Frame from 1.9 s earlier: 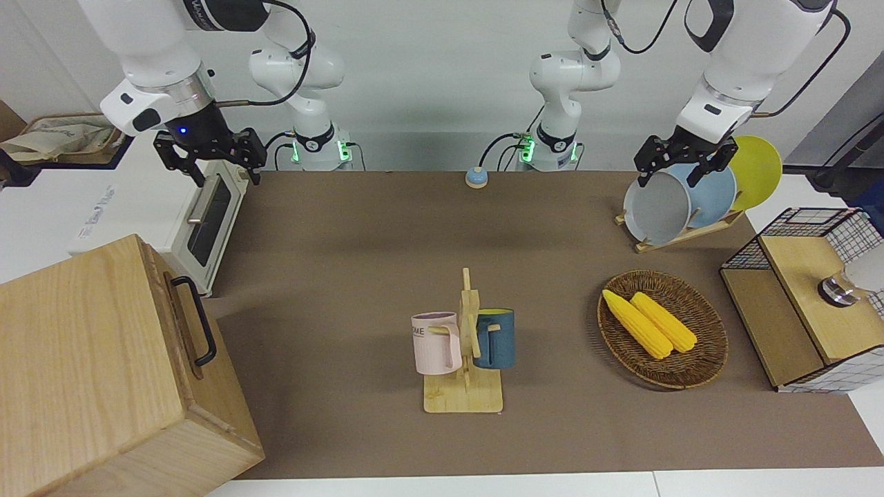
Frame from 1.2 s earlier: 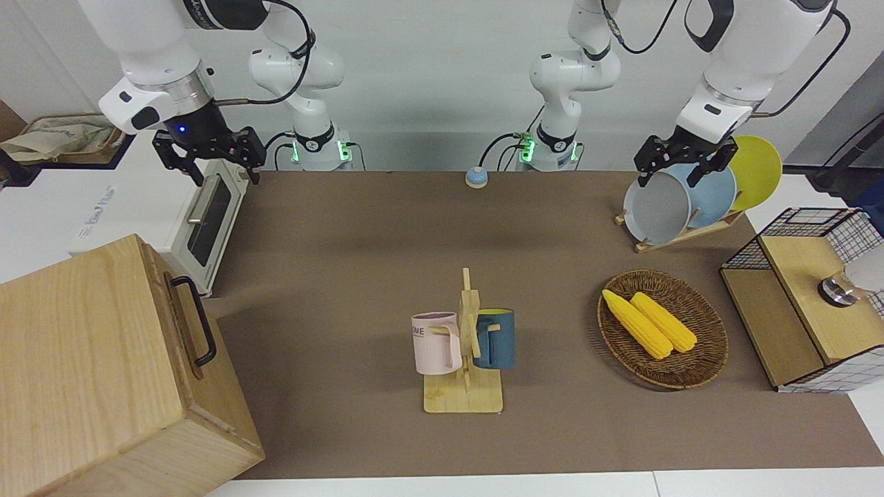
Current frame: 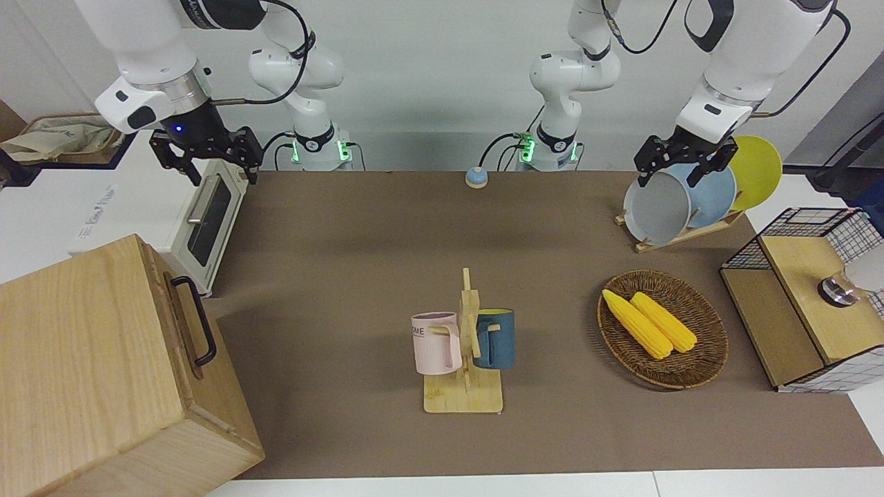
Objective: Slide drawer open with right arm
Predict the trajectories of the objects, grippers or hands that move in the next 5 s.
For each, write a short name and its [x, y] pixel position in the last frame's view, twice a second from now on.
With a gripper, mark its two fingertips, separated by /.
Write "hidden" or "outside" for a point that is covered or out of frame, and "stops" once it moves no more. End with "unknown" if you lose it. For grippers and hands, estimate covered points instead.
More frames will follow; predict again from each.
robot's right gripper: [203, 182]/[255, 180] [196, 173]/[252, 175] [215, 161]/[273, 175] [225, 176]/[281, 197] [234, 215]/[278, 238] [241, 250]/[272, 269] [218, 268]/[245, 286] [187, 287]/[211, 305] [183, 300]/[208, 321] [177, 309]/[193, 321] [183, 314]/[188, 318]

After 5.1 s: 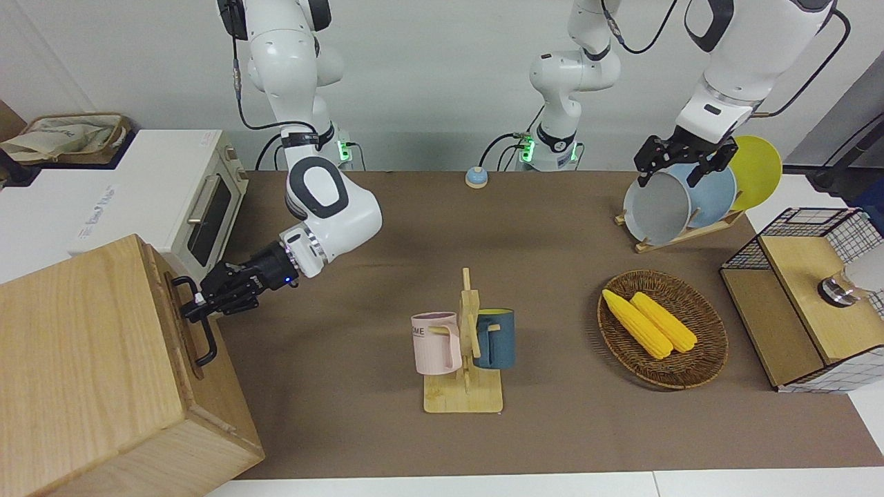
wooden drawer with black handle: [110, 374] [134, 363] [179, 342] [214, 327] [244, 313] stops
small green packet: hidden hidden [220, 298] [258, 282] [291, 268] stops
robot's right gripper: [184, 314]/[189, 318] [211, 303]/[215, 307] [262, 281]/[266, 285] [314, 259]/[317, 264] [339, 250]/[341, 255] [340, 250]/[343, 256] [350, 235]/[360, 260] [349, 231]/[361, 258] [363, 221]/[390, 243] [346, 202]/[386, 221] [290, 173]/[342, 188]

